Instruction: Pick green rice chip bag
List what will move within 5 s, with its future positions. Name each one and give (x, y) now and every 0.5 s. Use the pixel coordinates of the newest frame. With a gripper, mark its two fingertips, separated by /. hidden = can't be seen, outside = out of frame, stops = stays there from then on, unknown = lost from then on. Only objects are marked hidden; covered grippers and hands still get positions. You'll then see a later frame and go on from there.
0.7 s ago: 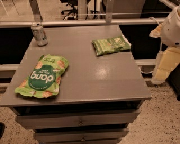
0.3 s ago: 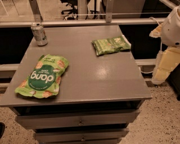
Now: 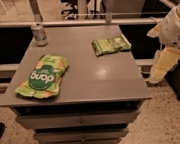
green rice chip bag: (43, 76) (43, 76) (43, 76) (43, 76) (43, 76) (43, 76) (43, 76) (43, 76) (43, 76) (45, 72) (50, 66)
robot gripper: (153, 81)/(148, 35) (124, 75)/(123, 36) (103, 70)/(105, 34) (91, 67)/(94, 33) (87, 67)/(90, 34) (67, 70)/(69, 40) (58, 72)/(60, 45) (53, 74)/(56, 51) (49, 76)/(51, 57) (51, 71)/(53, 58) (55, 64)/(57, 54)

